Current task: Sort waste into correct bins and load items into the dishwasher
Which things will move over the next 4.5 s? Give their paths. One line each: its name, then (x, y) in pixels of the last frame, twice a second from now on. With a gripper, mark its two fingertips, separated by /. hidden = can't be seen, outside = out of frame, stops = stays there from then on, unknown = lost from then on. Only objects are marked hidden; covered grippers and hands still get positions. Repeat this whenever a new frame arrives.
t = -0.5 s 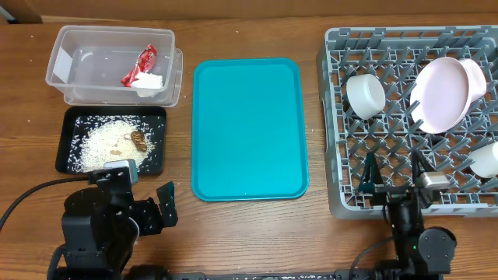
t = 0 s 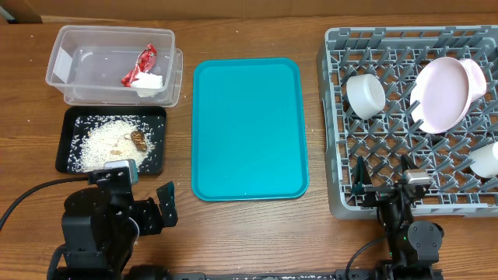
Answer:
robot's left gripper: (127, 191)/(172, 185) (127, 191)/(172, 185) (127, 191)/(172, 186) (125, 184)/(169, 178) (130, 161)/(172, 159) (136, 165)/(177, 164) stops

